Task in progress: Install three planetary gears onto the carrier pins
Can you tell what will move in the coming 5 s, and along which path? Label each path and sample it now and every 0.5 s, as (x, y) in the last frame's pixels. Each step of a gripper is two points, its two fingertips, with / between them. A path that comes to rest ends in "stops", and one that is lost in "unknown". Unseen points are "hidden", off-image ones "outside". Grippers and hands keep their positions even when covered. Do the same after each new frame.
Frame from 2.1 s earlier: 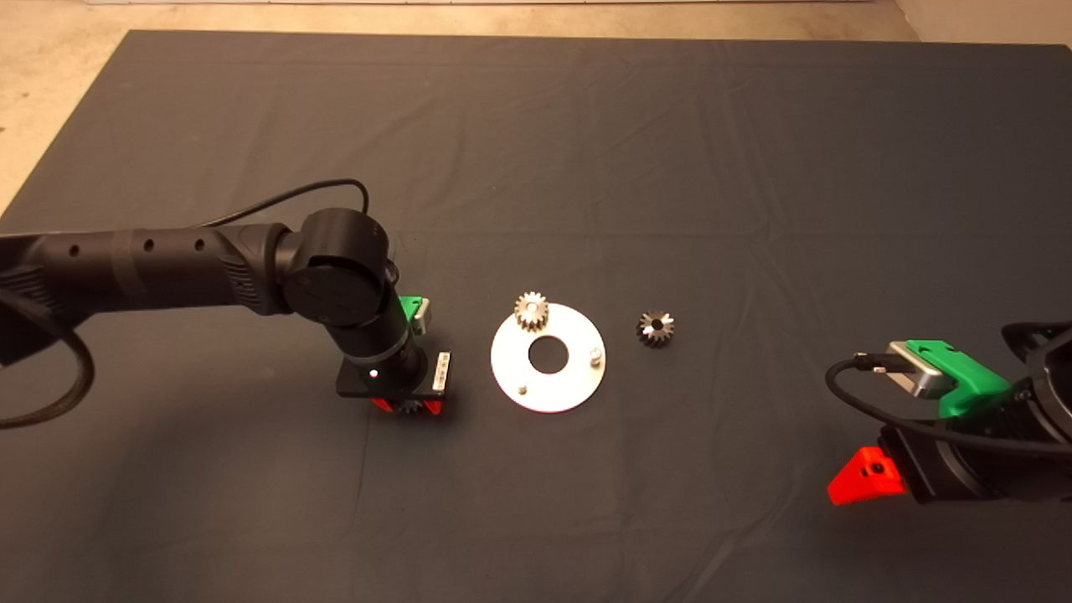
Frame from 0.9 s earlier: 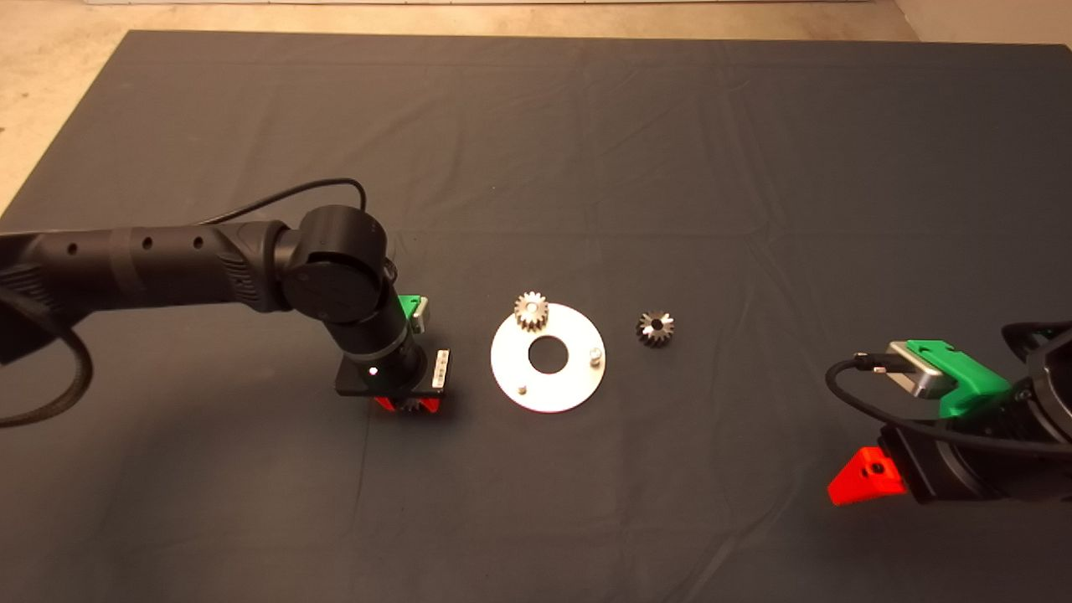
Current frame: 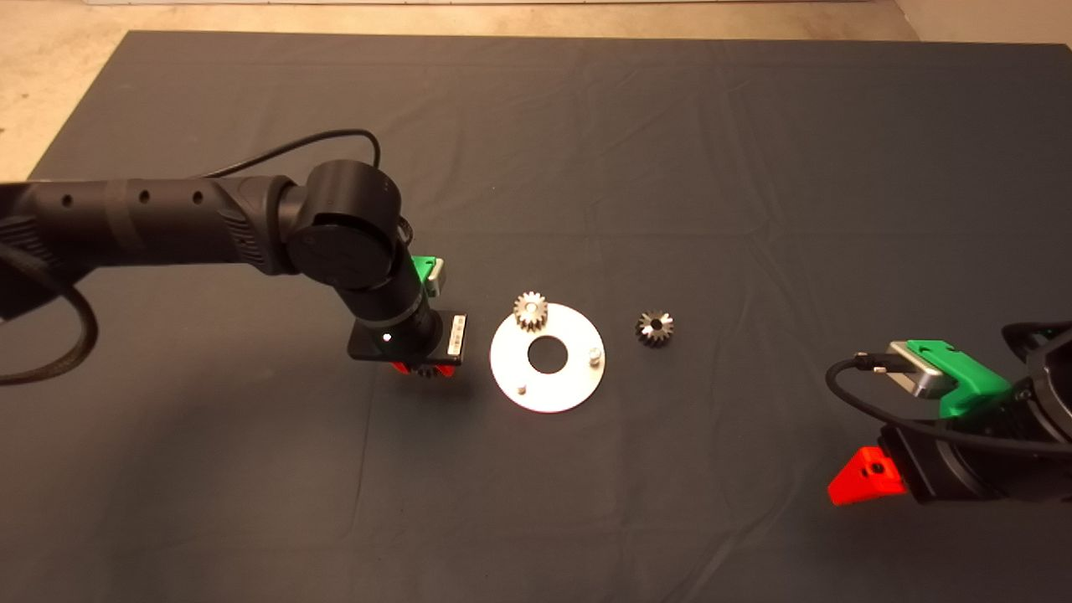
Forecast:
small metal gear: (425, 365) (444, 387) (474, 400) (491, 405) (504, 396) (515, 391) (519, 387) (525, 381) (527, 379) (523, 376) (515, 369)
robot's left gripper: (418, 374)/(443, 374) (438, 396)/(464, 396) (465, 410)/(491, 412) (480, 413)/(507, 416) (498, 407)/(524, 411) (507, 399)/(533, 404) (509, 397)/(535, 402) (517, 390)/(542, 395) (517, 388)/(542, 393) (515, 388)/(540, 392) (504, 381)/(529, 384)

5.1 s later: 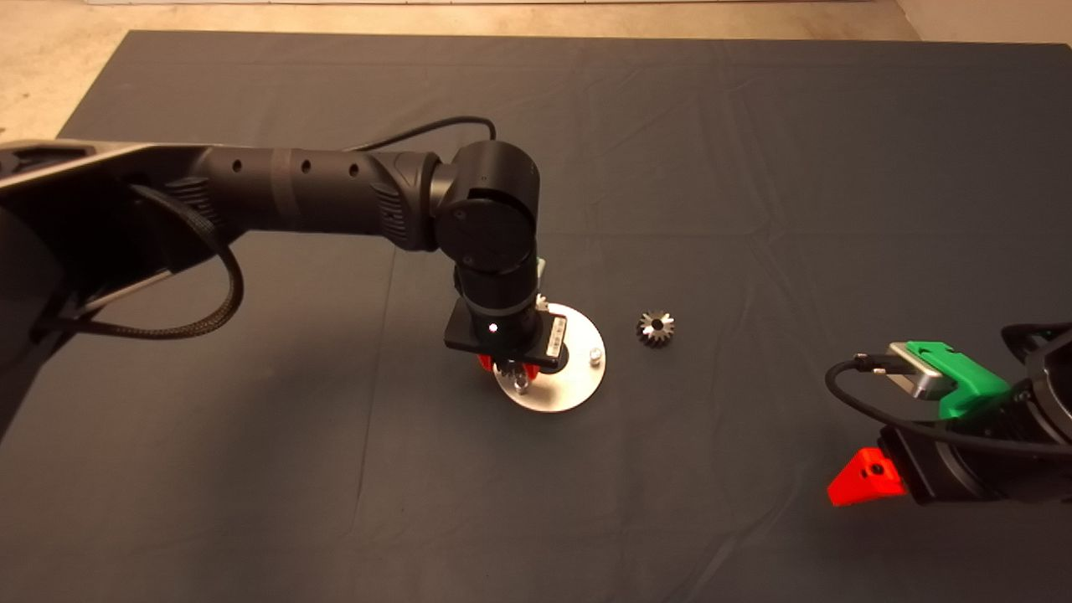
small metal gear: (513, 367) (513, 366) (513, 366) (514, 373) (517, 385) (521, 393) stops
robot's left gripper: (502, 372)/(528, 376) (502, 371)/(528, 375) (502, 373)/(528, 374) (504, 383)/(530, 381) (507, 397)/(533, 395) (514, 410)/(540, 408) stops

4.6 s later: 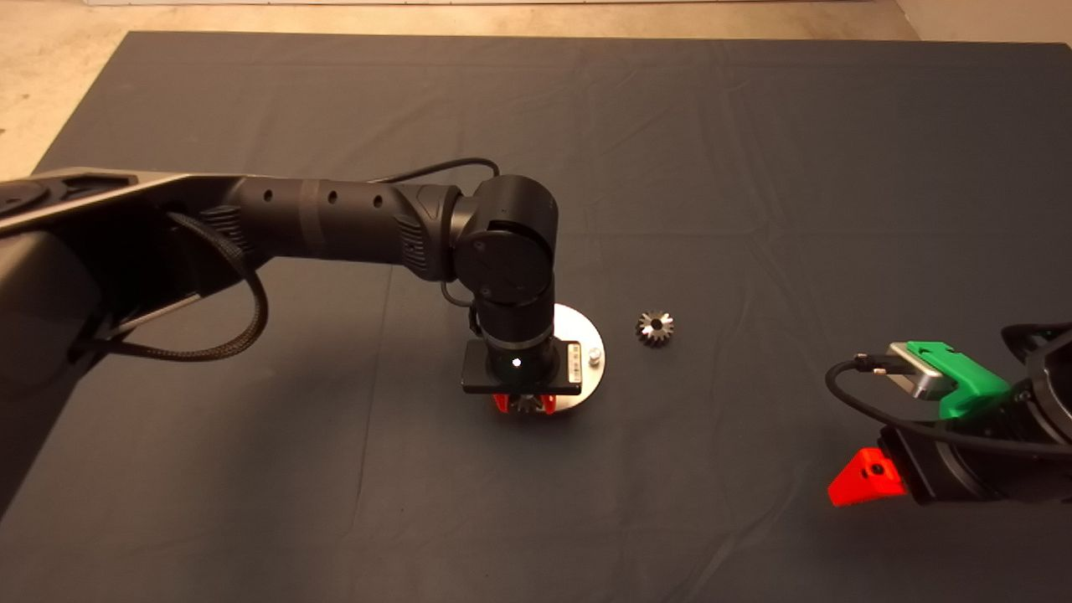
small metal gear: (526, 399) (524, 394) (521, 387) (516, 382) (511, 379) (512, 380) (516, 385) (520, 385) (524, 385) (519, 382) (507, 381)
robot's left gripper: (517, 410)/(543, 409) (515, 407)/(541, 406) (511, 397)/(537, 396) (510, 392)/(535, 391) (502, 389)/(527, 387) (503, 391)/(528, 389) (506, 396)/(532, 395) (507, 398)/(533, 396) (516, 397)/(542, 395) (514, 396)/(540, 394) (497, 392)/(522, 390)

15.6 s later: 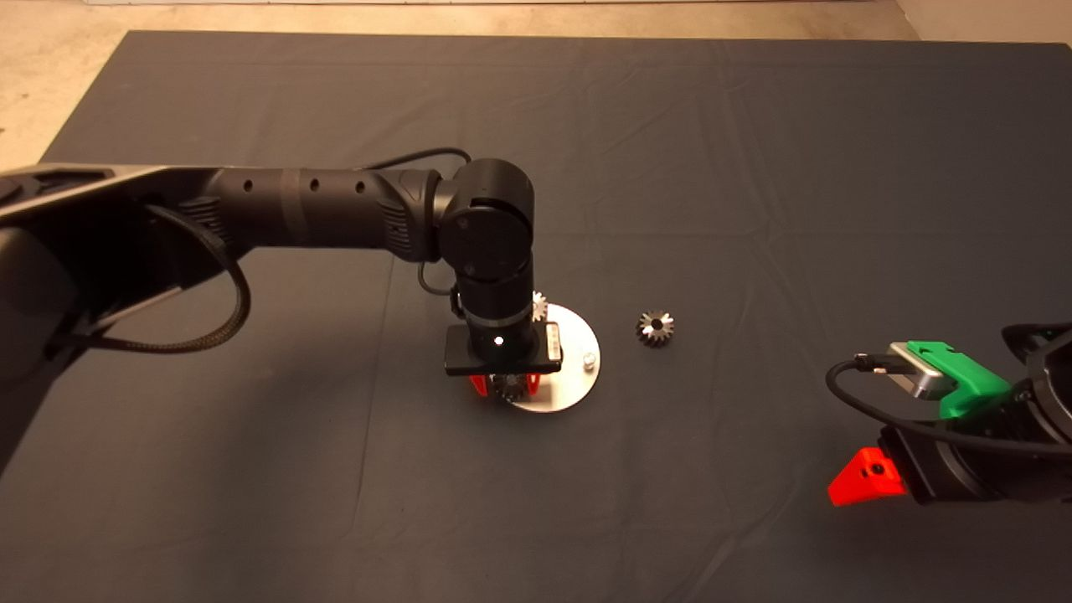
robot's left gripper: (496, 398)/(530, 394) (468, 362)/(515, 362) (353, 411)/(415, 413) (310, 455)/(388, 462) (289, 472)/(378, 478) (276, 484)/(367, 491) (267, 491)/(360, 497) (266, 492)/(358, 498) (261, 495)/(354, 502) (249, 506)/(344, 512) (208, 517)/(307, 518)
robot's right gripper: (842, 497)/(951, 501) (841, 496)/(950, 501) (780, 440)/(875, 441) (716, 384)/(796, 379) (688, 370)/(763, 361) (668, 353)/(739, 343) (653, 344)/(722, 331) (643, 343)/(709, 327) (635, 343)/(694, 327) stops

